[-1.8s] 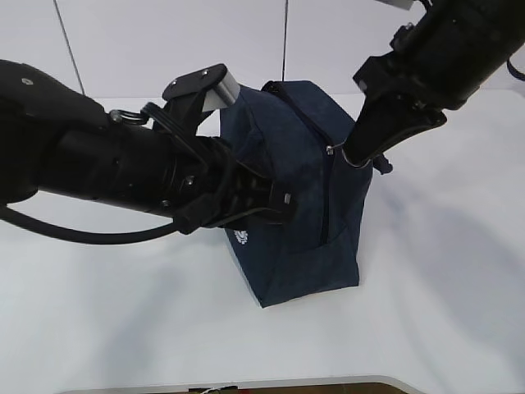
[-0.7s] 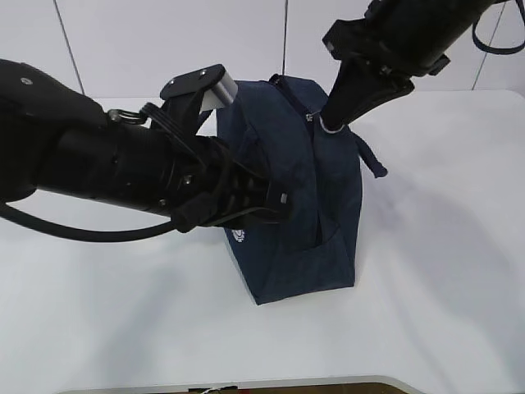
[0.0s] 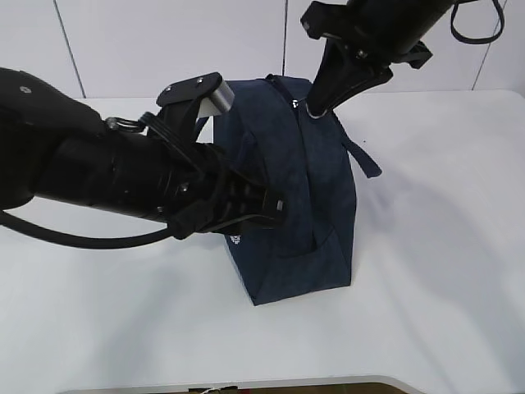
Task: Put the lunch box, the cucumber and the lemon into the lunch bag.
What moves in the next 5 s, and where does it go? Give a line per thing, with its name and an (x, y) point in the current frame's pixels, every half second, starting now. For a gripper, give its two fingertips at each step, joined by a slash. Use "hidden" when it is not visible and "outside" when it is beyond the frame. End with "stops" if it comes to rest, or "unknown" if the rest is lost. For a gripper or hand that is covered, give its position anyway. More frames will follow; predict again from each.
robot's left gripper: (299, 225)/(300, 226) (299, 225)/(300, 225) (297, 223)/(298, 223) (297, 223)/(298, 223) (298, 223)/(299, 223) (298, 225)/(299, 225) (298, 230)/(299, 230) (297, 231)/(298, 231) (297, 233)/(298, 233) (297, 234)/(298, 234) (280, 229)/(281, 230)
robot's right gripper: (315, 106)/(316, 106) (315, 95)/(316, 95) (302, 84)/(303, 84) (290, 72)/(291, 72) (283, 70)/(283, 70) (277, 69)/(277, 69) (264, 50)/(264, 50) (261, 56)/(261, 56) (256, 66)/(256, 67) (255, 71)/(255, 71) (269, 89)/(269, 89)

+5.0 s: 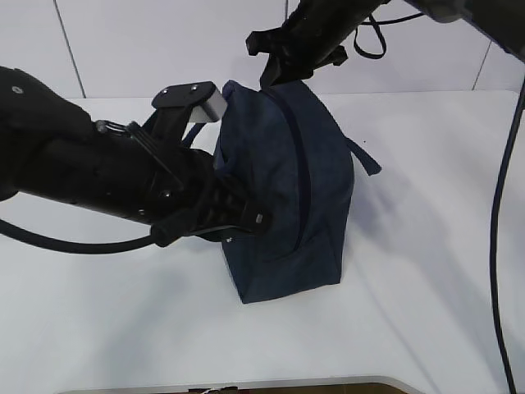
navy blue lunch bag: (284, 187) (274, 178) (252, 165) (233, 154) (228, 154) (223, 158) (222, 158) (224, 160) (231, 164) (235, 167) (236, 167)
robot's left gripper: (280, 229)/(281, 230) (241, 205)/(242, 205) (197, 170)/(198, 170) (167, 145)/(168, 145) (156, 133)/(157, 133) (145, 119)/(146, 120) (146, 111)/(147, 112) (145, 122)/(162, 137) (97, 85)/(121, 110) (119, 88)/(140, 117) (155, 80)/(172, 116)
robot's right gripper: (269, 89)/(269, 89) (288, 81)/(289, 81) (298, 56)/(298, 56) (315, 64)/(316, 64) (324, 75)/(324, 75) (331, 107)/(332, 107) (327, 112)/(328, 112) (325, 111)/(325, 111) (324, 112)/(324, 112) (335, 114)/(335, 114) (335, 114)/(336, 114)

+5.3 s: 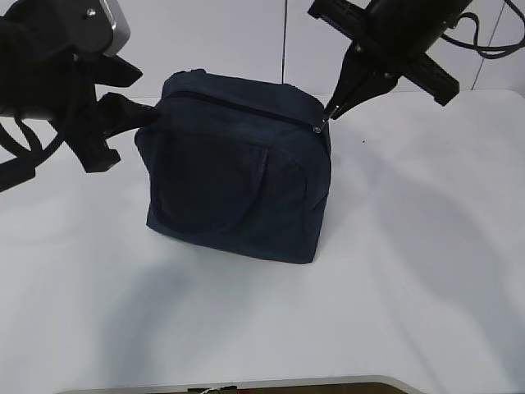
navy blue lunch bag: (237, 167) (236, 167) (237, 167) (237, 167) (237, 167) (238, 167) (244, 167) (254, 167) (258, 165) (268, 163) (270, 163)
robot's left gripper: (156, 79)/(173, 115) (156, 78)/(173, 114) (160, 73)/(176, 110) (225, 129)/(230, 170) (237, 145)/(237, 146) (234, 144)/(234, 144) (223, 139)/(223, 139) (223, 141)/(223, 141) (211, 130)/(211, 130) (190, 122)/(190, 122) (183, 119)/(184, 119)
robot's right gripper: (329, 113)/(329, 113) (320, 111)/(320, 111) (331, 110)/(331, 110) (331, 110)/(332, 110) (332, 109)/(332, 110) (338, 111)/(338, 111) (350, 135)/(350, 135) (363, 137)/(363, 137) (372, 137)/(373, 137) (388, 135)/(388, 136) (385, 141)/(386, 141)

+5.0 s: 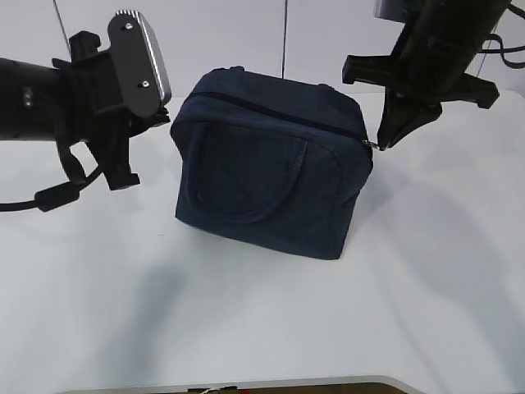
robot's left gripper: (183, 116)/(184, 119) (232, 82)/(238, 120) (280, 87)/(284, 123) (303, 128)/(302, 163) (293, 121)/(294, 150) (290, 129)/(290, 129) (290, 123)/(289, 139) (292, 100)/(291, 140) (292, 113)/(289, 153) (293, 123)/(291, 151) (291, 134)/(291, 136)
robot's right gripper: (385, 141)/(386, 141) (376, 143)/(376, 143) (365, 143)/(365, 144) (363, 144)/(363, 144) (361, 144)/(362, 144) stops

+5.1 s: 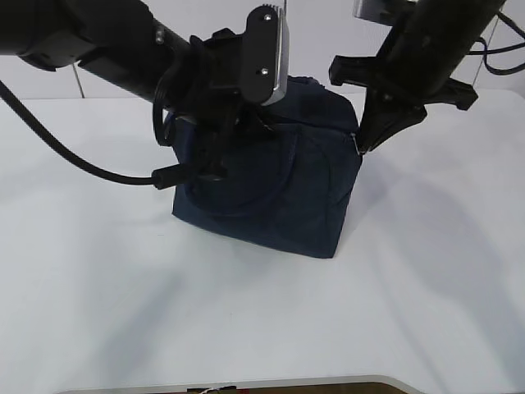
navy blue lunch bag: (264, 163) (255, 160) (253, 158) (235, 150) (225, 146) (220, 144) (217, 142) stops
robot's left gripper: (288, 133)/(288, 135) (272, 125)/(272, 127) (268, 120)/(268, 122) (237, 110)/(237, 111) (223, 105)/(223, 107) (219, 103)/(219, 105) (216, 105)/(216, 106) (215, 104)/(216, 106) (215, 101)/(216, 118) (206, 88)/(205, 119) (180, 57)/(176, 91)
robot's right gripper: (363, 144)/(363, 145) (367, 138)/(368, 138) (373, 141)/(373, 141) (352, 162)/(352, 162) (335, 184)/(335, 184) (328, 181)/(328, 181) (314, 175)/(335, 176) (309, 168)/(328, 162) (305, 168)/(314, 153) (300, 131)/(307, 116) (302, 123)/(309, 107)

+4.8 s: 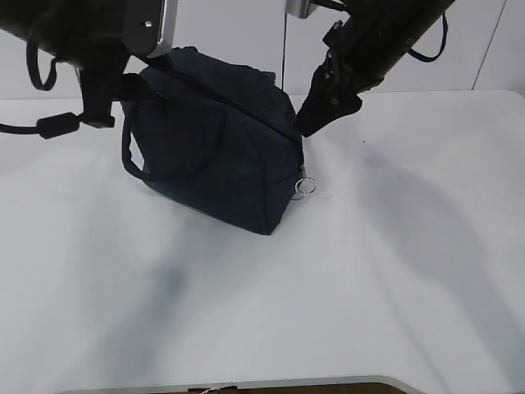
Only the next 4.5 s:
robot's left gripper: (188, 67)/(185, 101) (140, 52)/(140, 86) (45, 1)/(62, 33) outside outside stops
robot's right gripper: (300, 131)/(308, 115) (309, 92)/(316, 74) (338, 37)/(347, 16) outside outside outside outside outside stops

